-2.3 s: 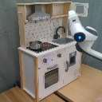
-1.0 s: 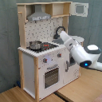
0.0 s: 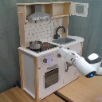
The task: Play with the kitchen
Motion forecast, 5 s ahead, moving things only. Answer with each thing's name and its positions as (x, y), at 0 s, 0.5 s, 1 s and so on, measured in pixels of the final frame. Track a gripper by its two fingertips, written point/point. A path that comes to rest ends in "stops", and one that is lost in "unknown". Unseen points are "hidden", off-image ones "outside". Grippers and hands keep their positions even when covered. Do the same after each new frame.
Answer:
gripper: (61, 47)/(67, 49) (61, 54)/(68, 54) (60, 60)/(66, 58) (57, 62)/(63, 59) (53, 62)/(60, 60) (50, 63)/(56, 61) (46, 62)/(53, 59) (42, 62)/(49, 59) (41, 62)/(47, 59) (44, 60)/(44, 60) (44, 60)/(44, 60)

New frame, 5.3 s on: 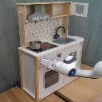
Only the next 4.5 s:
gripper: (44, 60)/(44, 60) (44, 60)/(44, 60) (44, 60)/(44, 60) (44, 60)/(44, 60) (44, 60)/(44, 60) (44, 61)/(44, 61) (43, 57)/(45, 64) (43, 59)/(46, 64) (43, 59)/(47, 64) (46, 59)/(49, 65)

